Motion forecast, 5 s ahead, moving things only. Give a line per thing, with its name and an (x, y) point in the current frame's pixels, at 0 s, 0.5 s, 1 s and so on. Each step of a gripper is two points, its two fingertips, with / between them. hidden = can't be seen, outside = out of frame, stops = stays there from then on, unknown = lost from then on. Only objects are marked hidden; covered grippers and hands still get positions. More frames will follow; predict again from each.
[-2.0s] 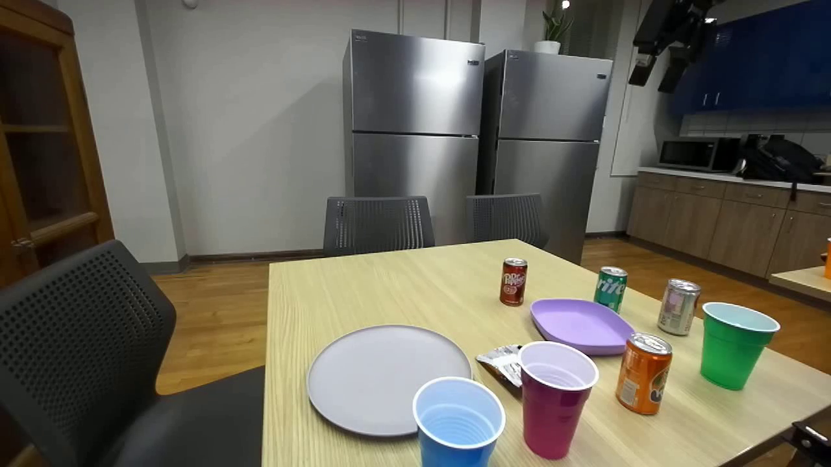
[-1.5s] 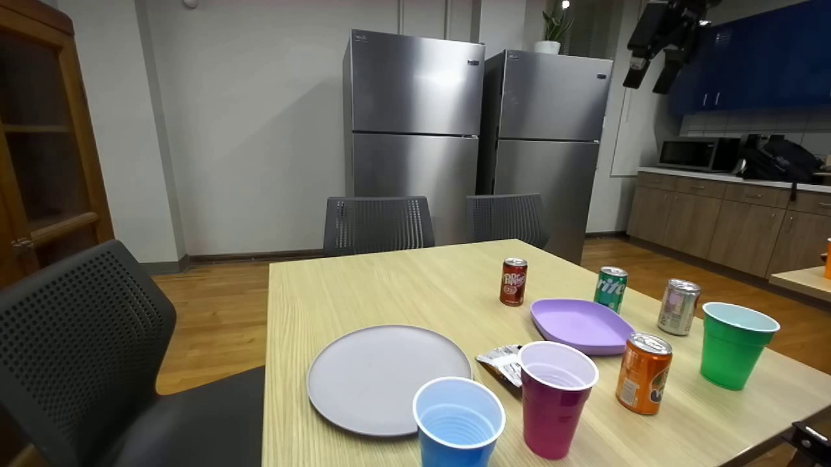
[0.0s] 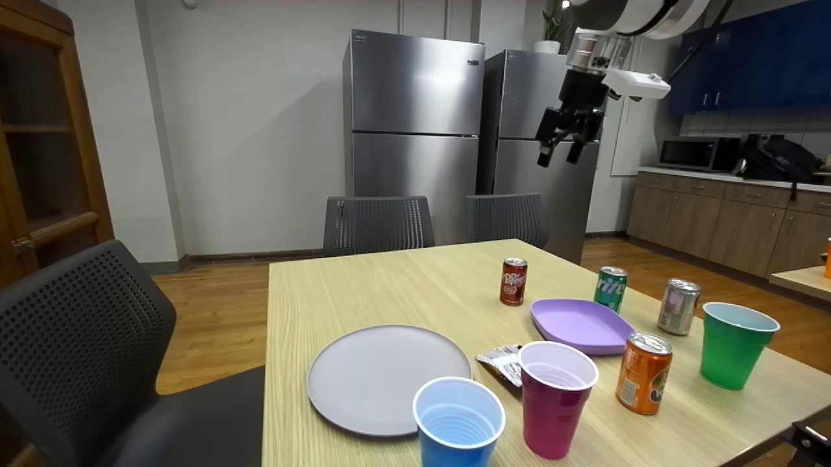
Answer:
gripper: (570, 163)/(544, 167) (554, 190)/(528, 195) (550, 216)/(524, 222) (551, 237)/(525, 245) (550, 244)/(525, 252) (550, 246)/(525, 255) (548, 260)/(521, 268) (542, 271)/(513, 280) (535, 274)/(506, 282) (530, 272)/(501, 281) (526, 277)/(507, 283)

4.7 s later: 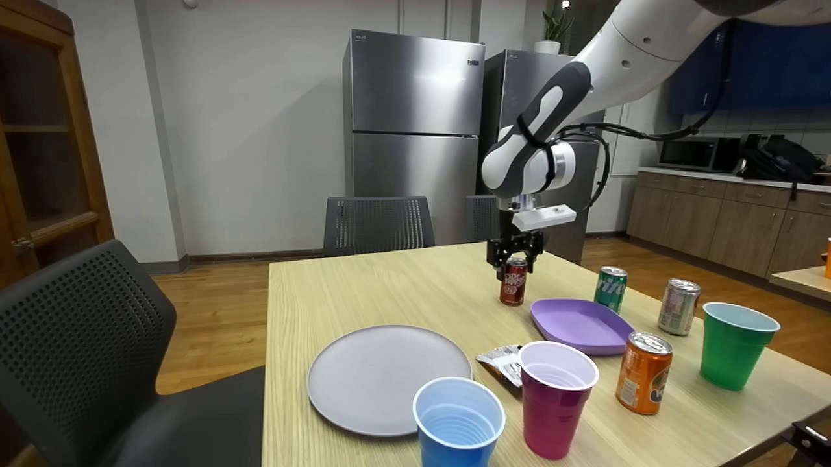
red Dr Pepper can: (513, 282) (516, 279) (518, 274) (532, 272) (548, 281) (554, 290) (557, 295) stops
gripper: (528, 273)/(502, 281) (527, 277)/(508, 283) (527, 270)/(508, 275) (542, 267)/(522, 272) (562, 276)/(540, 282) (568, 285)/(546, 291) (570, 289)/(548, 296) (574, 287)/(544, 295) (583, 268)/(549, 276) (602, 252)/(566, 260) (627, 251)/(589, 258)

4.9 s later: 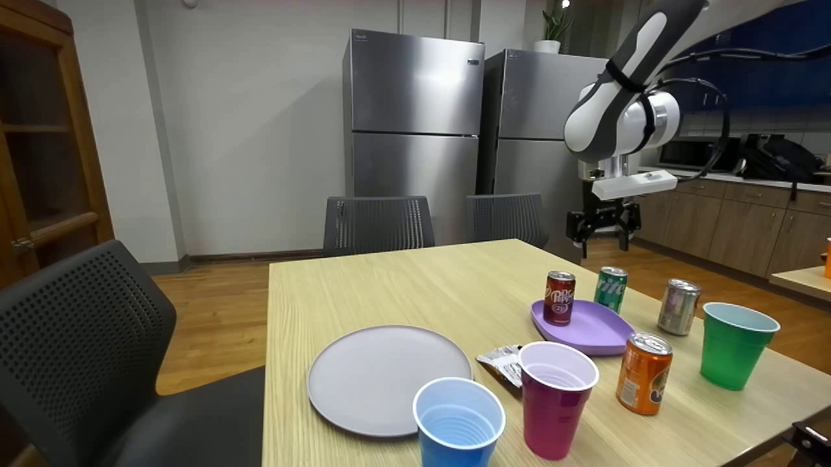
gripper: (623, 251)/(585, 258) (645, 257)/(606, 264) (645, 269)/(605, 274) (637, 273)/(598, 277) (634, 275)/(595, 280) (627, 278)/(601, 282) (627, 277)/(601, 281) (631, 270)/(604, 273) (636, 264)/(608, 266) (632, 271)/(603, 273) (629, 278)/(599, 281)

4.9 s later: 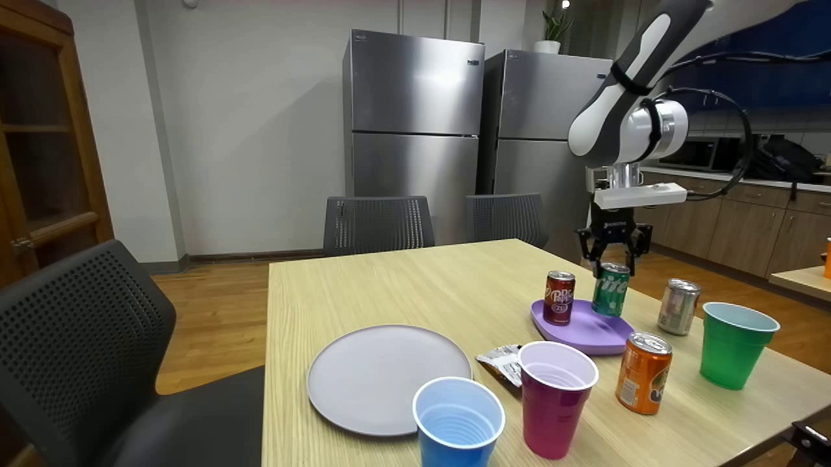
green Sprite can: (610, 291) (609, 300) (602, 300) (598, 298) stops
gripper: (629, 276)/(600, 279) (627, 285)/(598, 288) (622, 285)/(592, 287) (616, 284)/(587, 286) (612, 284)/(583, 286) (615, 278)/(575, 280) (618, 261)/(576, 263) (636, 252)/(590, 253) (671, 261)/(621, 262) (709, 273)/(654, 276) (738, 294)/(677, 298)

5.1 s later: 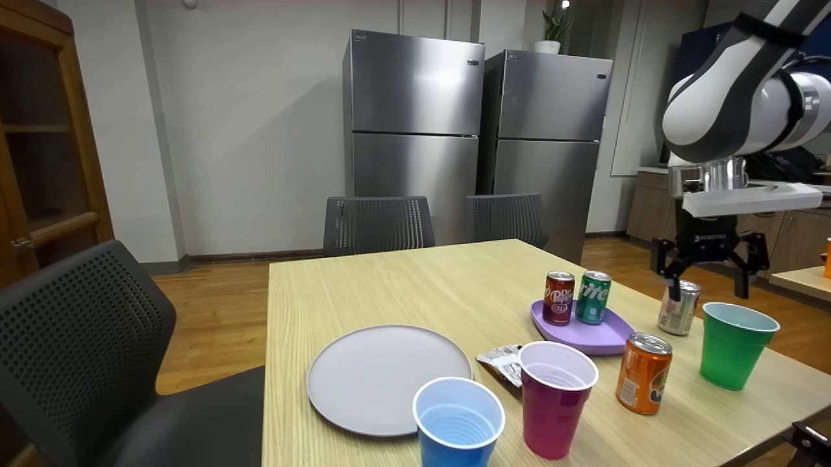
green plastic cup: (735, 345) (735, 345) (735, 345) (735, 345) (743, 345) (744, 332) (721, 293) (687, 278) (651, 262) (613, 249) (572, 239)
gripper: (740, 298)/(679, 301) (753, 312)/(690, 313) (743, 315)/(682, 315) (729, 325)/(685, 325) (721, 327)/(712, 327) (720, 318)/(718, 318) (699, 284)/(697, 284) (667, 267)/(665, 267) (635, 256)/(633, 256) (599, 242)/(597, 243) (561, 229)/(560, 230)

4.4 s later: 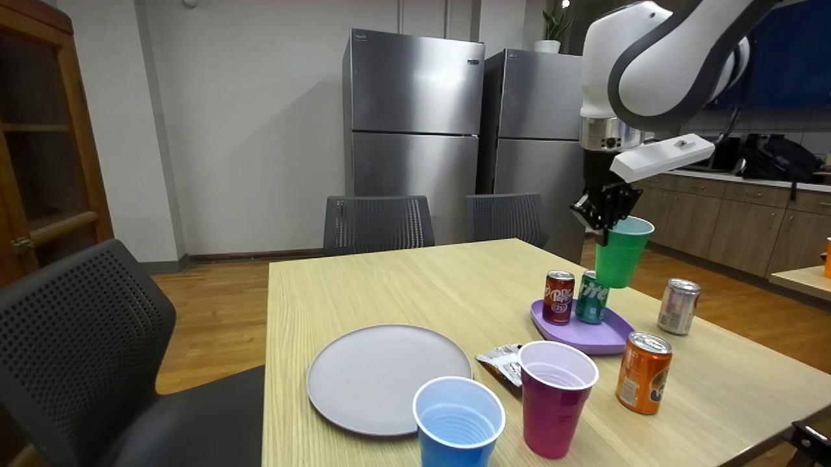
green plastic cup: (621, 250) (580, 241) (540, 232) (501, 230) (465, 242) (440, 257) (419, 274) (400, 288) (393, 296) (387, 304) (381, 313)
gripper: (606, 245)/(604, 245) (569, 232)/(568, 233) (530, 219)/(528, 220) (488, 225)/(487, 225) (452, 235)/(451, 236) (428, 252)/(427, 253) (407, 273)/(406, 274) (386, 288)/(385, 289) (376, 297)/(375, 298) (372, 304)/(370, 305) (368, 307)/(366, 309)

